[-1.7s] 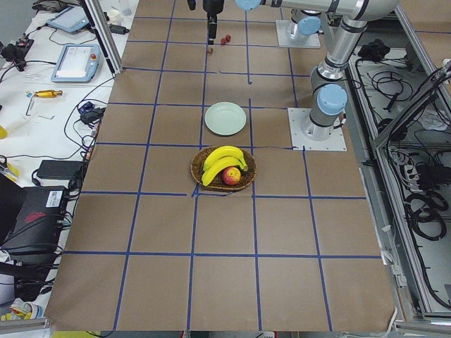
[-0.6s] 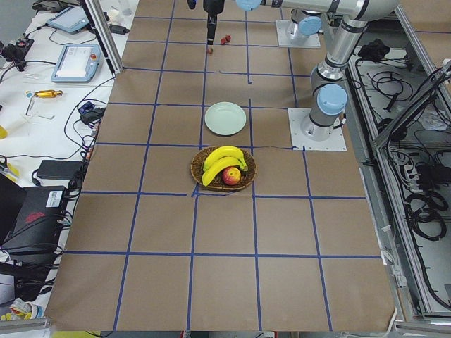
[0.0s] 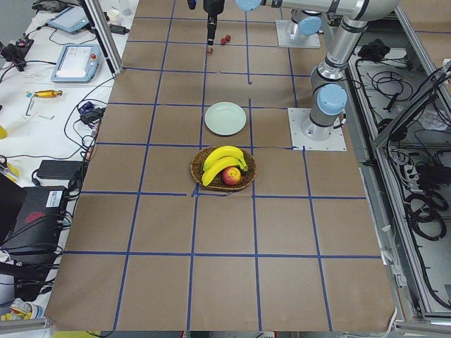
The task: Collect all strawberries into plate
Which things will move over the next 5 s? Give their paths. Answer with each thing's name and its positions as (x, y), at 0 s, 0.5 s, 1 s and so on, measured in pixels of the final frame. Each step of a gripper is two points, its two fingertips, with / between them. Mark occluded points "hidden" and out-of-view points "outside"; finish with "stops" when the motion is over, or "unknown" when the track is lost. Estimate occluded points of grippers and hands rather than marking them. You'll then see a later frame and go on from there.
robot's right gripper: outside (215, 1)/outside (224, 17)/(220, 7) (232, 29)/(225, 21) (235, 38)/(226, 32) (234, 40)/(226, 34) (234, 40)/(227, 35) (230, 39)/(227, 36) (221, 30)/(218, 28) (220, 44)/(218, 41) (225, 69)/(224, 66)

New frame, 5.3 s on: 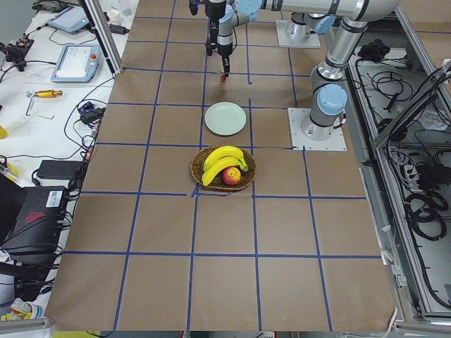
red strawberry: (223, 77) (212, 82) (207, 83) stops
robot's right gripper: (227, 76)/(226, 71) (222, 64)/(219, 54) (219, 42)/(213, 34) (221, 44)/(215, 36) (220, 45)/(214, 38) (218, 43)/(215, 40) (221, 47)/(220, 44) (233, 73)/(232, 69) (234, 78)/(233, 72) (220, 63)/(218, 53) (212, 52)/(212, 42)

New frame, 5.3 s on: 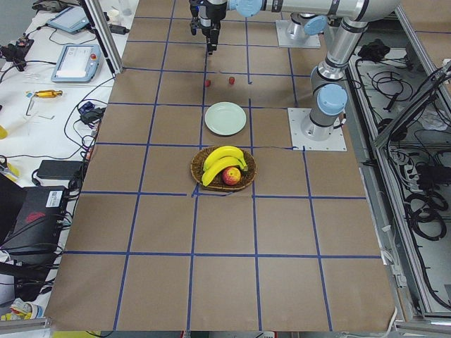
robot's right gripper: (211, 54)/(211, 44) (210, 55)/(210, 47) (208, 52)/(208, 49) (210, 61)/(211, 57) (220, 75)/(220, 72) (217, 67)/(218, 57) (215, 26)/(215, 17) outside outside outside outside

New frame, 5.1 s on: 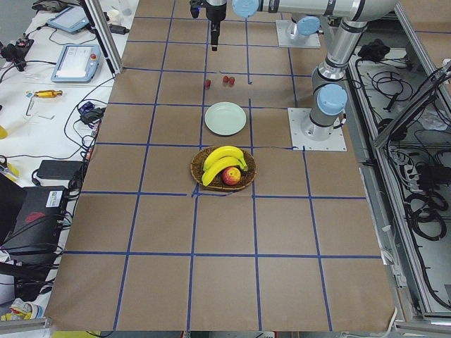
red strawberry: (208, 83) (208, 83) (208, 83) hidden hidden (209, 83) (213, 90) (219, 100) (226, 110) (228, 113) (228, 113)
robot's left gripper: (215, 52)/(216, 38) (214, 56)/(215, 42) (214, 71)/(213, 59) (209, 85)/(206, 73) (208, 89)/(206, 81) (208, 87)/(207, 82) (215, 97)/(214, 93) (227, 113)/(228, 108) (222, 97)/(221, 85) (225, 83)/(223, 72) (227, 85)/(226, 75)

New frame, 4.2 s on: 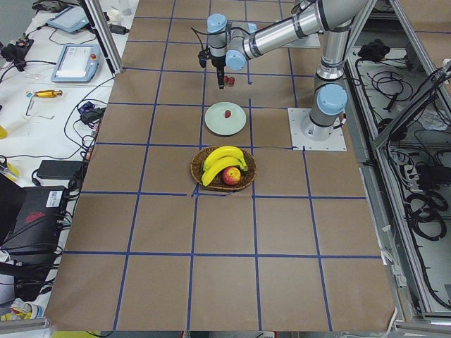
red strawberry: (228, 113) (228, 113) (228, 113) (228, 113) (228, 113) (231, 119) (235, 127) stops
red strawberry: (225, 80) hidden hidden hidden hidden hidden (228, 113) stops
robot's left gripper: (222, 89)/(221, 77) (226, 83)/(224, 73) (227, 84)/(226, 77) (224, 83)/(223, 79) (225, 100)/(226, 96) (228, 121)/(229, 117) (227, 115)/(228, 105) (227, 85)/(225, 73) (232, 83)/(227, 73) (234, 86)/(231, 79) (231, 83)/(229, 79)

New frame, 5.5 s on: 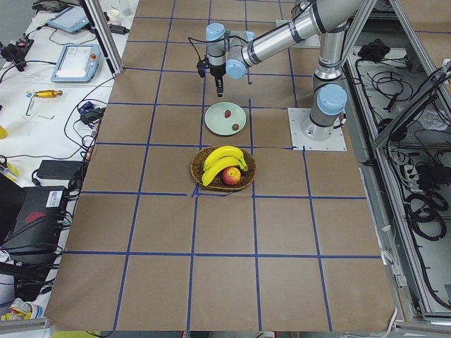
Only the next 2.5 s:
robot's left gripper: (220, 98)/(220, 94) (225, 120)/(225, 115) (221, 110)/(220, 98) (217, 67)/(218, 53) (212, 60)/(215, 47) (205, 56)/(208, 42)

